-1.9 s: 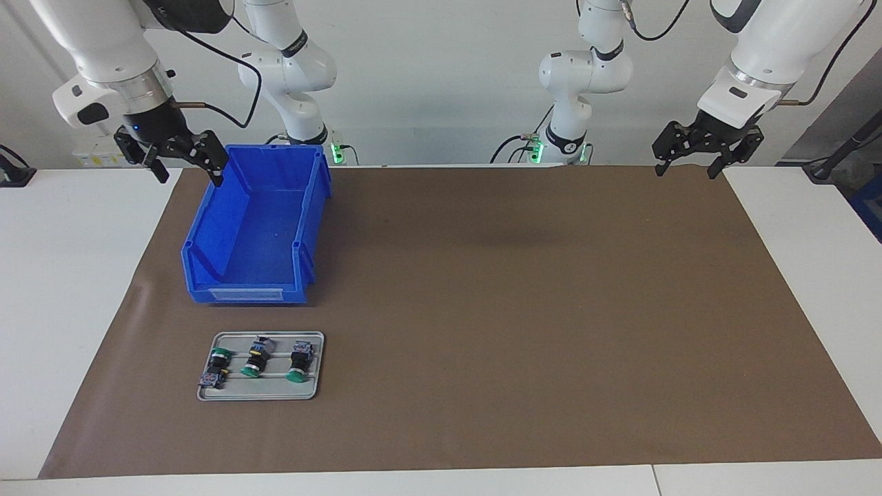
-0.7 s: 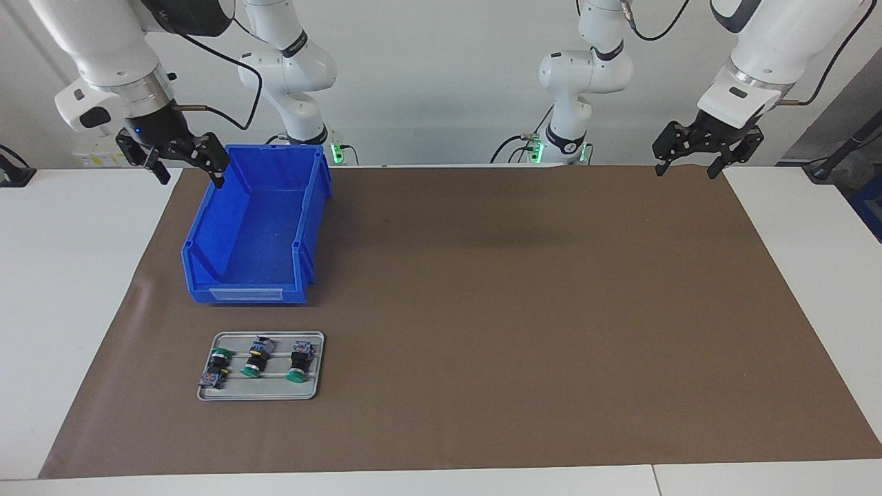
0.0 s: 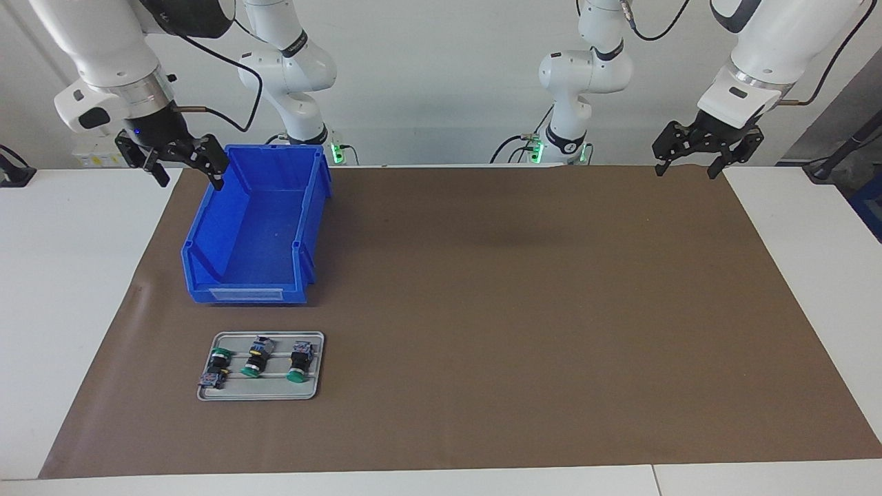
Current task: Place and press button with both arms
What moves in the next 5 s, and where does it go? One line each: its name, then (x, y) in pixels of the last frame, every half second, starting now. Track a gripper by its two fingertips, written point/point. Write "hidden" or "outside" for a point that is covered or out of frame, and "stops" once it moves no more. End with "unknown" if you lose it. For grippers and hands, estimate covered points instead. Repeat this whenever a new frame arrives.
green-capped push button: (258, 357) (258, 357) (258, 357) (258, 357) (258, 357) (258, 357) (258, 357) (257, 357) (250, 353) (245, 334) (286, 304)
robot's right gripper: (167, 182)/(218, 186) (172, 235)/(222, 239) (197, 315)/(243, 318) (229, 356)/(271, 357) (238, 353)/(278, 355) (237, 351)/(276, 353) (241, 352)/(276, 354) (243, 352)/(271, 354) (251, 351)/(265, 353) (233, 324)/(247, 329) (287, 294)/(298, 304)

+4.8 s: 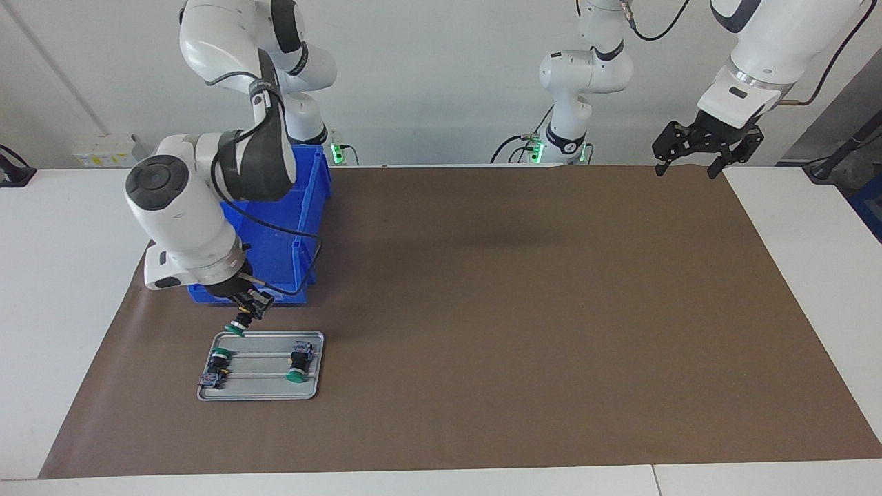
green-capped push button: (245, 317) (331, 291) (399, 272) (424, 277) (449, 281) (459, 281) (463, 278) stops
robot's right gripper: (248, 307)/(261, 314) (338, 283)/(346, 295) (420, 262)/(425, 274) (465, 266)/(468, 277) (465, 278)/(468, 289) (460, 279)/(463, 289) (466, 276)/(468, 286) (469, 270)/(472, 288) (463, 262)/(472, 291) (394, 255)/(412, 285) (299, 259)/(330, 284)

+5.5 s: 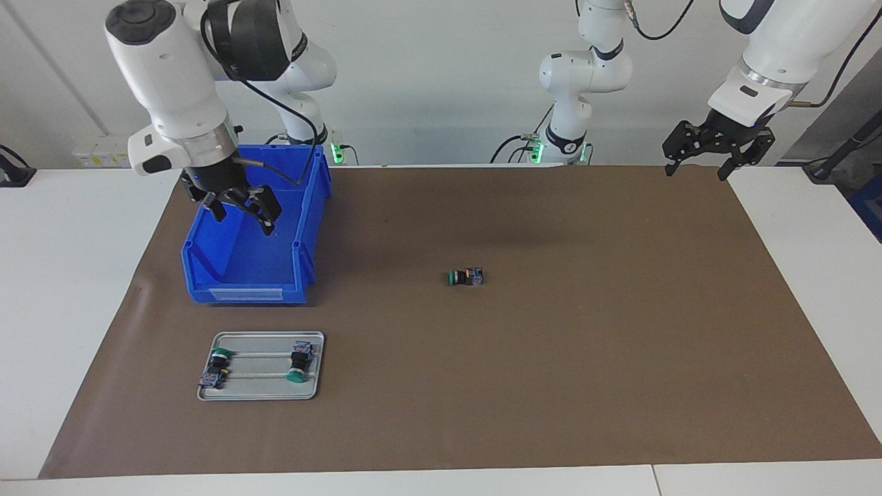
robot's left gripper: (672, 171)/(722, 175) (659, 172)/(710, 179) (607, 185)/(654, 206) (552, 194)/(588, 224) (495, 224)/(519, 255) (480, 241)/(496, 271) (456, 257)/(470, 285) (445, 262)/(458, 290) (447, 265)/(459, 293) (443, 263)/(454, 290) (450, 264)/(461, 290)
robot's right gripper: (224, 218)/(268, 231) (192, 170)/(242, 177) (189, 171)/(238, 178) (187, 172)/(236, 178) (188, 172)/(238, 178) (190, 172)/(239, 178) (187, 172)/(237, 178) (189, 171)/(239, 177) (186, 171)/(236, 177) stops

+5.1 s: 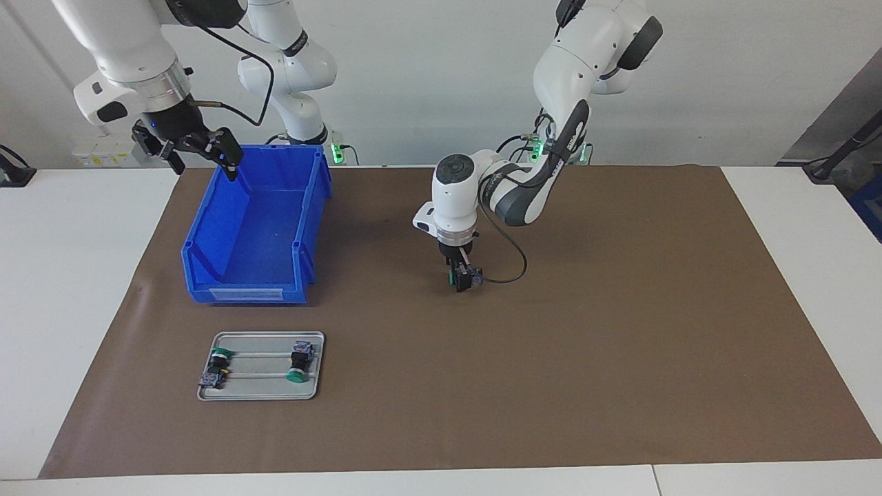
green-capped push button: (466, 277) (466, 277) (466, 277) (467, 279) (473, 283) (482, 288) (493, 296) (502, 300) stops
robot's left gripper: (450, 264)/(461, 289) (447, 267)/(459, 292) (449, 275)/(455, 289) (449, 277)/(454, 288) (454, 281)/(462, 293) (465, 286)/(474, 297) (475, 296)/(486, 306) (490, 301)/(503, 310) (489, 299)/(503, 309) (486, 299)/(502, 308) (495, 297)/(511, 307)

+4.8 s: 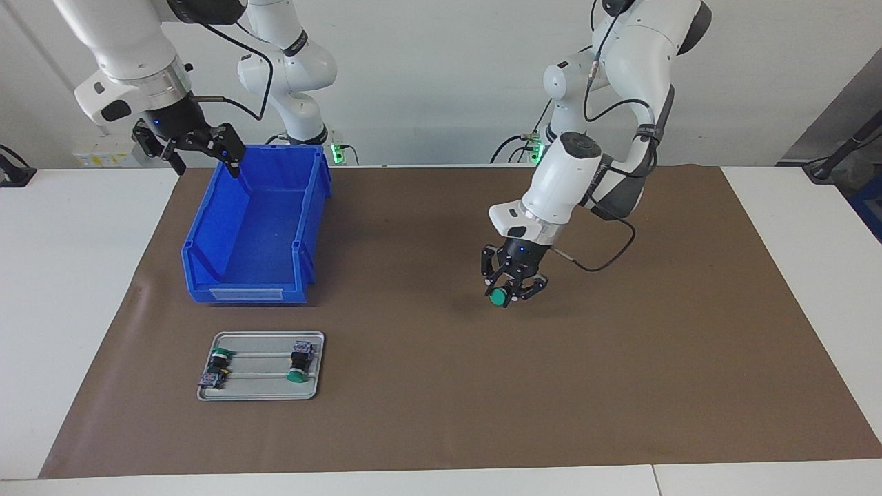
green-capped push button: (506, 293) (505, 295) (503, 297) (493, 301) (473, 302) (451, 295) (441, 292) (439, 292) (441, 293) stops
robot's left gripper: (489, 295)/(505, 305) (502, 300)/(516, 311) (484, 293)/(497, 305) (483, 300)/(495, 312) (458, 301)/(469, 314) (437, 295)/(448, 309) (428, 285)/(437, 300) (430, 289)/(437, 302) (431, 288)/(440, 303) (429, 285)/(439, 301) (431, 295)/(441, 310)

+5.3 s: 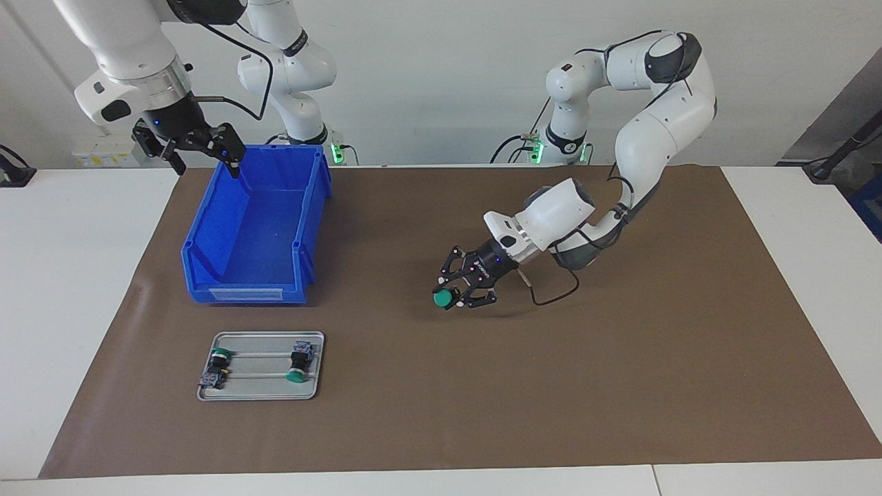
green-capped push button: (448, 296) (479, 296) (509, 296) (504, 288) (487, 278) (489, 275) (504, 273) (520, 271) (540, 270) (534, 288) (532, 289)
robot's left gripper: (437, 295)/(448, 308) (474, 295)/(489, 305) (496, 301)/(512, 310) (491, 292)/(507, 302) (475, 282)/(490, 294) (466, 272)/(481, 284) (480, 267)/(496, 277) (504, 278)/(523, 284) (526, 280)/(545, 285) (519, 297)/(538, 304) (515, 293)/(531, 305)

